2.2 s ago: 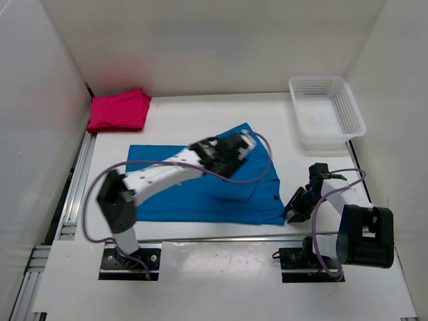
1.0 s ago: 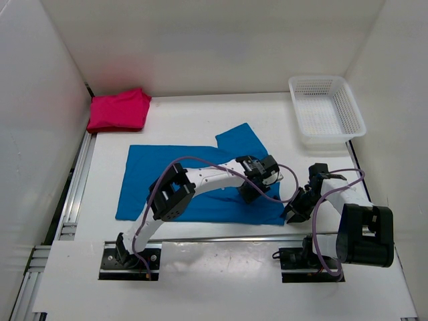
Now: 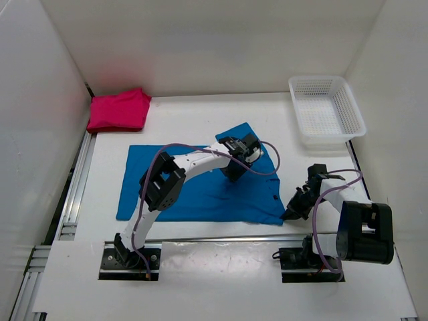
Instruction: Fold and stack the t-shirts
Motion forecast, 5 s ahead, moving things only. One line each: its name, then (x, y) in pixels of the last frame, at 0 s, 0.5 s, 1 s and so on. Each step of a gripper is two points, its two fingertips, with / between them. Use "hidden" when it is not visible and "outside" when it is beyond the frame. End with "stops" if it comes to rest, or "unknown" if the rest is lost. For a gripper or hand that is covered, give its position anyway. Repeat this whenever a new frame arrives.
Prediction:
blue t-shirt: (203, 182) (203, 182) (203, 182) (203, 184) (203, 187) (203, 189) (200, 196) stops
robot's left gripper: (228, 177)/(232, 181) (210, 163)/(222, 173) (123, 189)/(142, 192) (113, 215)/(132, 213) (129, 211)/(129, 211) (120, 217)/(120, 217) (96, 222)/(118, 217) (99, 163)/(119, 158) (108, 161)/(126, 155) (113, 162)/(129, 157) (129, 159)/(129, 159)
robot's right gripper: (282, 218)/(282, 218) (281, 215)/(286, 220) (277, 208)/(292, 219) (274, 217)/(283, 225) (276, 221)/(276, 221) (281, 225)/(281, 225) (280, 199)/(294, 208) (243, 127)/(256, 132) (231, 130)/(238, 134) (233, 132)/(243, 137) (244, 137)/(257, 142)

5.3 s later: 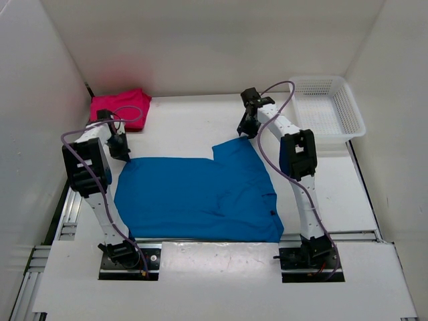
blue t-shirt: (200, 196) (199, 200) (198, 204) (198, 208) (197, 209) stops
robot's left gripper: (129, 161)/(129, 161) (124, 160)/(124, 160) (120, 176)/(120, 176) (118, 180)/(118, 180) (117, 183)/(117, 183) (117, 189)/(119, 189) (111, 196)/(126, 195) (118, 195)/(130, 196) (109, 186)/(126, 186) (189, 148)/(201, 154) (228, 186)/(235, 192)
robot's right gripper: (241, 136)/(247, 139) (247, 144)/(247, 144) (259, 178)/(259, 178) (262, 189)/(262, 189) (261, 197)/(261, 197) (262, 209)/(262, 209) (262, 211)/(262, 211) (262, 211)/(262, 211) (261, 208)/(261, 208) (258, 210)/(258, 210) (258, 209)/(258, 209)

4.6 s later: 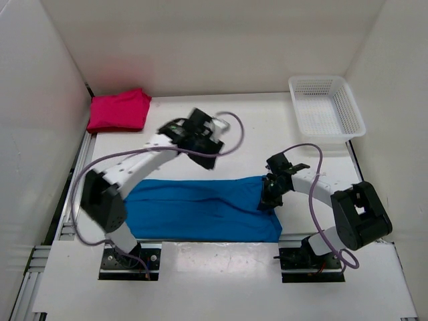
robot's left gripper: (203, 161)/(213, 167) (229, 184)/(236, 190) (231, 189)/(234, 191) (232, 191)/(232, 191) (224, 195)/(224, 195) (220, 211)/(220, 211) (214, 217)/(220, 224) (209, 219)/(216, 228) (201, 208)/(209, 216) (168, 180)/(179, 183) (121, 170)/(135, 169)
robot's right gripper: (258, 209)/(258, 209) (258, 209)/(258, 209) (258, 209)/(258, 209) (258, 209)/(258, 209) (257, 208)/(257, 208) (259, 217)/(263, 218) (256, 211)/(256, 211) (244, 204)/(244, 204) (237, 220)/(237, 220) (239, 223)/(239, 223) (252, 190)/(263, 191)

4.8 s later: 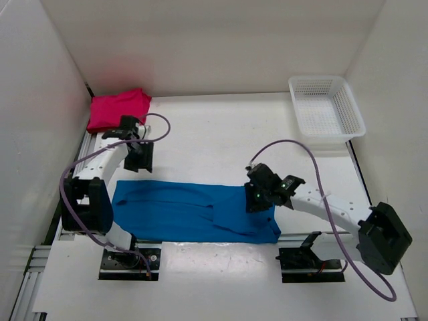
blue t-shirt: (194, 213) (195, 212) (197, 191) (200, 171) (202, 167) (202, 164) (202, 159) stops
robot's left gripper: (138, 171)/(151, 171) (114, 174)/(128, 173) (102, 182)/(116, 179) (117, 180)/(131, 177) (131, 191)/(144, 189) (128, 194)/(145, 191) (135, 194)/(153, 191) (130, 197)/(149, 195) (112, 203)/(134, 199) (120, 202)/(141, 198) (127, 199)/(145, 196)
robot's right gripper: (246, 210)/(250, 209) (263, 189)/(273, 191) (255, 162)/(255, 162) (239, 111)/(251, 119) (261, 134)/(271, 142) (256, 132)/(256, 133) (241, 106)/(248, 117) (226, 160)/(240, 166) (207, 204)/(217, 208) (204, 208)/(212, 213) (210, 213)/(210, 213)

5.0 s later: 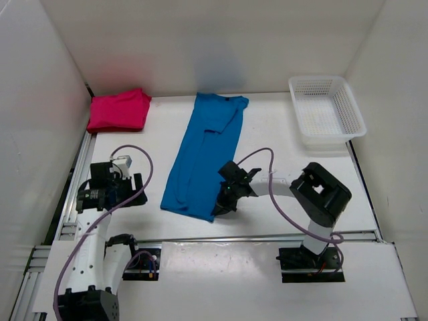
blue t-shirt: (204, 158) (211, 167) (213, 170) (213, 170) (214, 172) (215, 155) (215, 149) (215, 147) stops
robot's left gripper: (127, 201)/(146, 199) (154, 212)/(170, 220) (170, 216)/(183, 227) (177, 221)/(183, 227) (183, 229)/(183, 229) (184, 197)/(184, 197) (188, 159)/(188, 159) (191, 153)/(191, 153) (179, 138)/(196, 144) (164, 141)/(182, 145) (172, 171)/(188, 175)
robot's right gripper: (212, 215)/(212, 215) (231, 230)/(232, 231) (232, 230)/(236, 231) (230, 229)/(237, 231) (236, 234)/(236, 234) (236, 187)/(236, 187) (241, 161)/(241, 161) (240, 154)/(240, 154) (241, 141)/(249, 146) (221, 156)/(221, 156) (213, 163)/(213, 163)

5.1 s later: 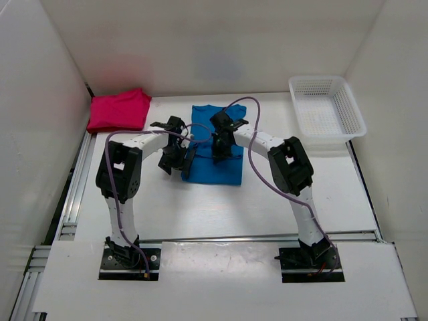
robot's left gripper: (172, 174)/(188, 178) (172, 174)/(188, 179) (172, 174)/(188, 179) (187, 157)/(202, 165) (207, 164)/(211, 167) (212, 153)/(217, 156) (200, 134)/(212, 139) (184, 124)/(202, 131) (168, 170)/(184, 172) (178, 170)/(185, 171) (184, 172)/(184, 172)
robot's right gripper: (215, 162)/(215, 162) (217, 149)/(217, 149) (224, 128)/(225, 128) (235, 136)/(235, 136) (237, 180)/(237, 180) (234, 182)/(234, 182) (236, 185)/(236, 185) (237, 184)/(245, 188) (234, 178)/(241, 183) (232, 179)/(237, 183) (235, 177)/(235, 177)

